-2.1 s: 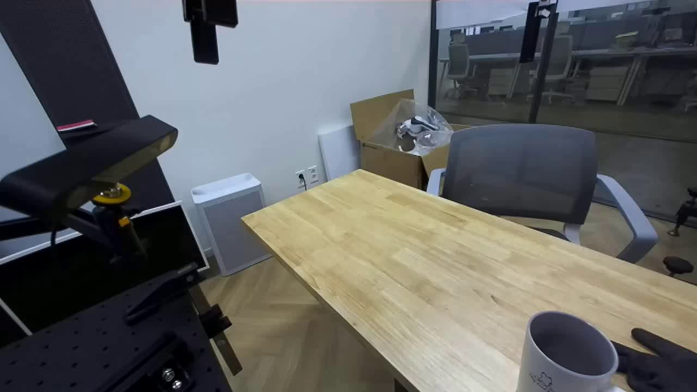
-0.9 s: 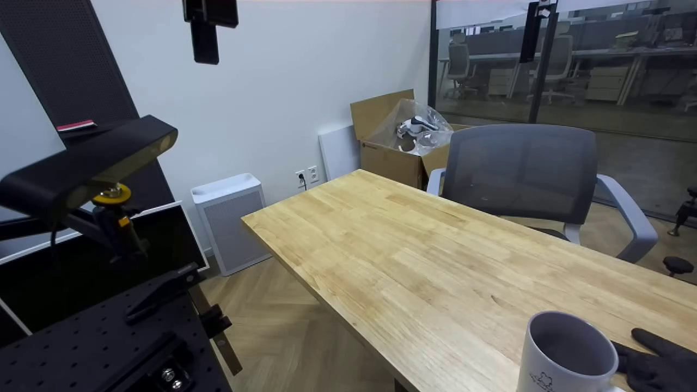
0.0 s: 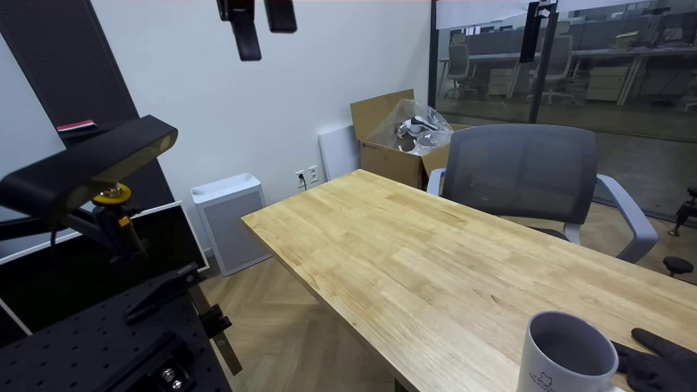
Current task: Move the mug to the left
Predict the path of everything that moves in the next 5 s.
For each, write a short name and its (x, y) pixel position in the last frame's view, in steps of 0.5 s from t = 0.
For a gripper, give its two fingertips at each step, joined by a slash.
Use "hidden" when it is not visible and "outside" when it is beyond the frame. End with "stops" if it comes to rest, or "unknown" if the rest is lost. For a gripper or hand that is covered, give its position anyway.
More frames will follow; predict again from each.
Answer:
gripper: (282, 32)/(251, 58) (351, 38)/(298, 49) (417, 68)/(344, 67) (520, 77)/(424, 77) (571, 66)/(474, 70) (619, 74)/(515, 76) (640, 127)/(532, 118) (596, 173)/(501, 156) (574, 208)/(486, 183) (577, 228)/(487, 198) (575, 230)/(485, 199)

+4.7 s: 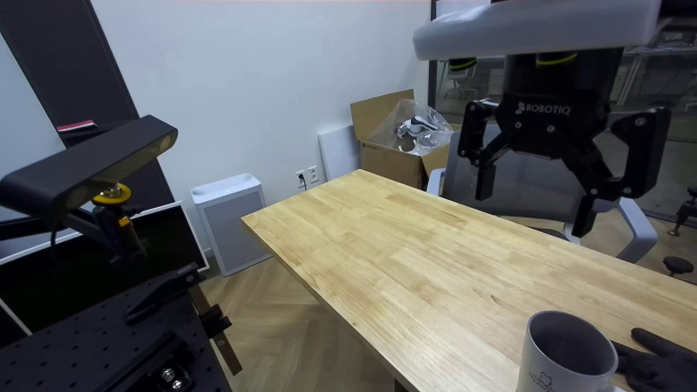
gripper: (575, 230)/(486, 199) (575, 230)/(485, 199) (607, 245)/(512, 211) (629, 297)/(532, 247) (606, 335)/(520, 280) (597, 331)/(519, 284) (572, 330)/(503, 289) (567, 335)/(501, 294) (567, 349)/(504, 308) (551, 350)/(523, 330) (539, 342)/(533, 338)

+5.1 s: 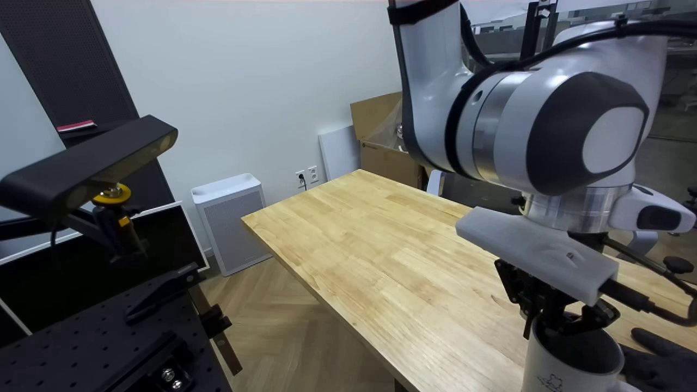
white mug with logo: (575, 369) (584, 350) (591, 328) (591, 302) (571, 284) (557, 283) (543, 283) (531, 282) stops
gripper: (539, 342)/(533, 338) (543, 331)/(537, 327) (555, 296)/(548, 292) (555, 277)/(549, 273) (537, 260)/(531, 257) (528, 261)/(523, 258) (514, 262)/(509, 260) (506, 264)/(501, 262) (513, 266)/(504, 263) (540, 269)/(503, 255) (558, 237)/(503, 225)

